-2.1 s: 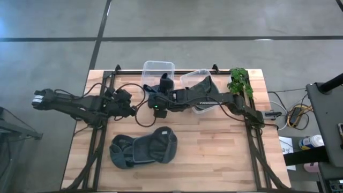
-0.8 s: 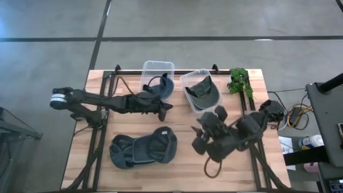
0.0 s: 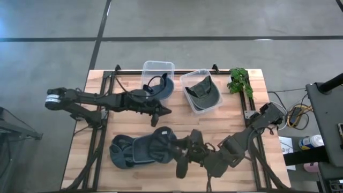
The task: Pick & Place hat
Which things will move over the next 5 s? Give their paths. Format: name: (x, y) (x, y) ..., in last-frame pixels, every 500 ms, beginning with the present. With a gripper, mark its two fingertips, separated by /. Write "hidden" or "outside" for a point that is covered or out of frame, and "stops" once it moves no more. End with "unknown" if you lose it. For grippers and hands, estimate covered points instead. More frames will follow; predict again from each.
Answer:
navy baseball cap: (156, 147) (156, 147) (156, 147) (156, 147) (156, 148) (156, 149) (156, 146) (157, 138) (158, 131) (158, 133) (158, 134)
faded teal baseball cap: (130, 152) (130, 152) (130, 152) (130, 152) (131, 152) (131, 152) (132, 152) (135, 150) (137, 149) stops
robot's left gripper: (171, 112)/(171, 112) (161, 118)/(161, 118) (142, 131)/(142, 131) (139, 134)/(139, 134) (142, 132)/(142, 136) (144, 137)/(144, 141) (147, 138)/(147, 139) (147, 125)/(147, 125) (141, 122)/(141, 123) (144, 126)/(144, 126) (153, 129)/(153, 130)
robot's right gripper: (164, 147)/(168, 141) (182, 137)/(186, 132) (177, 129)/(181, 125) (174, 132)/(178, 128) (174, 137)/(177, 133) (172, 137)/(175, 133) (171, 139)/(174, 135) (173, 135)/(177, 131) (188, 130)/(192, 127) (184, 123)/(187, 121) (166, 128)/(168, 127)

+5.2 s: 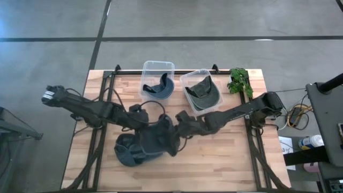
navy baseball cap: (159, 135) (153, 137) (154, 129) (158, 125) (159, 128) (167, 136) (167, 138) (168, 138) (167, 138) (167, 140) (166, 144)
robot's left gripper: (150, 127)/(150, 128) (141, 126)/(141, 127) (141, 120)/(141, 120) (140, 115)/(140, 115) (146, 117)/(146, 118) (160, 126)/(160, 126) (160, 127)/(160, 128) (159, 127)/(159, 128) (159, 128)/(159, 129) (161, 129)/(161, 129) (160, 135)/(160, 135)
robot's right gripper: (169, 129)/(171, 128) (184, 125)/(185, 124) (187, 122)/(189, 121) (190, 123)/(191, 122) (173, 122)/(174, 121) (170, 130)/(172, 130) (179, 136)/(180, 136) (188, 134)/(190, 133) (184, 132)/(186, 131) (172, 138)/(173, 137) (170, 142)/(171, 142)

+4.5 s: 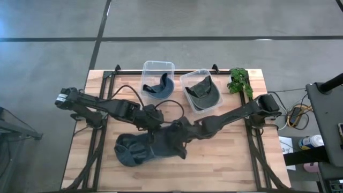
navy baseball cap: (167, 140) (166, 144) (161, 144) (162, 146) (162, 146) (163, 144) (164, 144) (165, 143) (167, 143) (169, 142) (170, 141)
faded teal baseball cap: (137, 149) (137, 150) (134, 151) (135, 151) (136, 151) (137, 150) (138, 149) (139, 149) (141, 150) stops
robot's left gripper: (161, 129)/(161, 129) (160, 135)/(160, 135) (154, 136)/(154, 136) (159, 136)/(159, 137) (156, 136)/(156, 137) (156, 135)/(156, 136) (158, 135)/(158, 135) (159, 134)/(159, 135) (161, 135)/(161, 135) stops
robot's right gripper: (172, 138)/(173, 137) (170, 142)/(171, 142) (173, 141)/(174, 140) (170, 142)/(171, 142) (161, 154)/(162, 154) (174, 143)/(175, 142) (168, 157)/(169, 156) (176, 142)/(177, 141) (175, 139)/(176, 138) (167, 132)/(167, 130) (168, 138)/(168, 136)

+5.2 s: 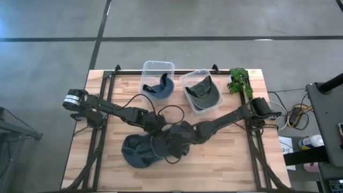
navy baseball cap: (171, 140) (170, 142) (170, 143) (170, 143) (170, 143) (168, 144) (169, 144) (171, 145) (173, 145) (175, 144) (178, 142)
robot's right gripper: (171, 141)/(171, 139) (173, 147)/(174, 146) (170, 157)/(170, 155) (174, 151)/(174, 149) (172, 139)/(173, 137) (169, 139)/(170, 138) (168, 134)/(169, 132) (172, 140)/(173, 139) (180, 161)/(181, 160) (172, 168)/(176, 168) (174, 160)/(179, 161)

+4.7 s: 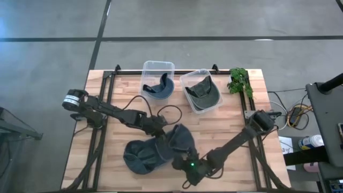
navy baseball cap: (176, 143) (179, 142) (181, 140) (179, 135) (176, 121) (167, 95) (159, 80) (158, 82) (159, 83) stops
robot's left gripper: (166, 136)/(167, 136) (169, 134)/(169, 135) (169, 132)/(169, 133) (165, 132)/(165, 134) (155, 117)/(156, 121) (134, 91)/(135, 95) (130, 87)/(134, 92) (139, 85)/(143, 90) (142, 79)/(146, 83) stops
robot's right gripper: (172, 165)/(176, 166) (174, 156)/(179, 157) (175, 152)/(176, 153) (178, 151)/(178, 151) (178, 137)/(178, 137) (174, 100)/(174, 100) (165, 93)/(165, 93) (165, 85)/(165, 85) (165, 85)/(168, 85) (166, 80)/(169, 80) (167, 77)/(171, 77)

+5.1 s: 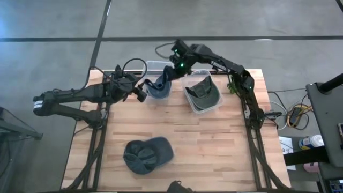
navy baseball cap: (159, 85) (158, 87) (157, 87) (157, 87) (154, 90) (152, 92) (152, 92) (152, 92) (154, 99) (159, 102) (159, 104)
clear plastic bin: (158, 81) (156, 81) (155, 82) (154, 82) (153, 84) (151, 85) (151, 85) (151, 85) (155, 92) (159, 94) (159, 96)
folded blue cap: (158, 89) (157, 89) (155, 90) (154, 91) (152, 94) (150, 95) (150, 95) (151, 95) (153, 102) (158, 105) (159, 107)
robot's left gripper: (140, 78)/(144, 82) (139, 79)/(144, 82) (140, 79)/(144, 83) (141, 91)/(143, 96) (136, 91)/(138, 96) (126, 87)/(130, 92) (127, 85)/(131, 89) (131, 87)/(134, 90) (137, 101)/(140, 103) (141, 100)/(143, 102) (138, 110)/(140, 111)
robot's right gripper: (167, 81)/(170, 80) (167, 88)/(169, 88) (164, 89)/(166, 89) (162, 85)/(164, 85) (164, 95)/(167, 94) (158, 97)/(161, 96) (158, 97)/(161, 97) (158, 98)/(161, 98) (159, 100)/(161, 100) (165, 98)/(167, 98) (169, 101)/(171, 100)

